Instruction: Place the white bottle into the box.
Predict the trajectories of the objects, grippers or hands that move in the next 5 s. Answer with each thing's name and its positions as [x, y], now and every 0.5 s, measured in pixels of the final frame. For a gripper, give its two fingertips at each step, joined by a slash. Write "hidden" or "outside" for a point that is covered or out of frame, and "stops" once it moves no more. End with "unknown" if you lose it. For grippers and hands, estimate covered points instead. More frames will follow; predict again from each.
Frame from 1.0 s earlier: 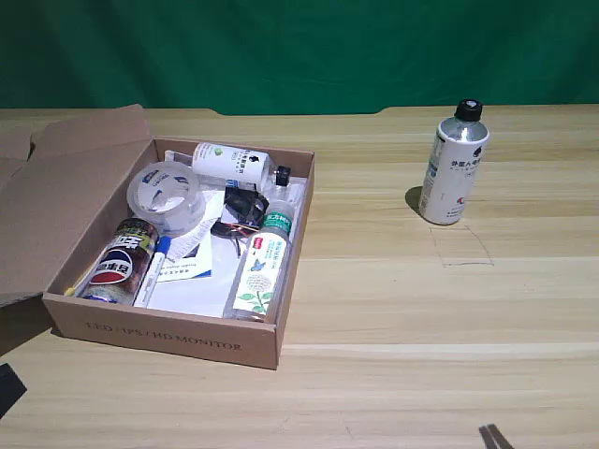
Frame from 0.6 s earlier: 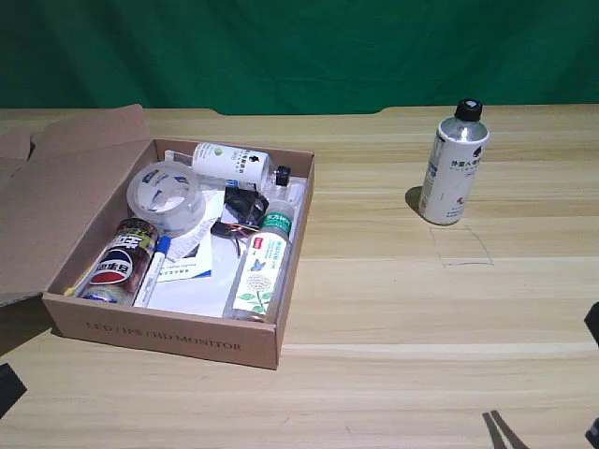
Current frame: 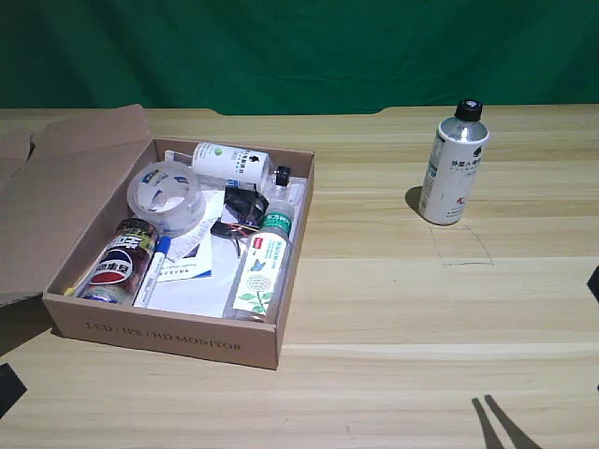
white bottle with black cap: [453, 166] [453, 166] [453, 166] [453, 166] [453, 164] [451, 159] [450, 157] [445, 157] [425, 154] [384, 143] [359, 133]
gripper: outside [550, 225]/outside [491, 152]/[548, 147] [447, 129]/[494, 119] [436, 123]/[482, 121] [435, 130]/[479, 128] [434, 137]/[475, 136] [447, 126]/[488, 121] [428, 18]/[428, 18] [438, 51]/[440, 51] [361, 73]/[375, 97]

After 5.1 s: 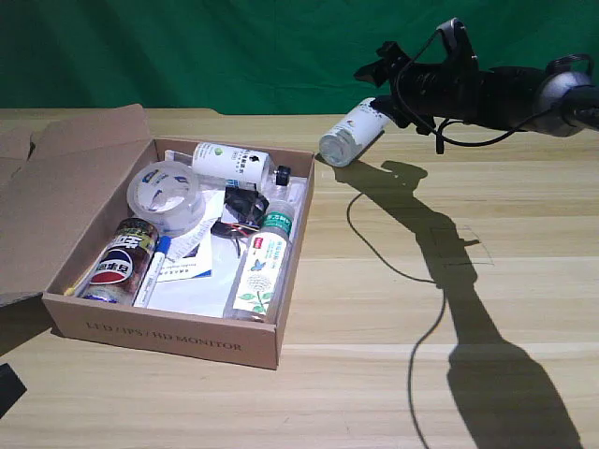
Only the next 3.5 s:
gripper: [363, 75]/[377, 98] [346, 98]/[358, 112] [367, 19]/[367, 19] [440, 66]/[440, 66] outside outside outside outside

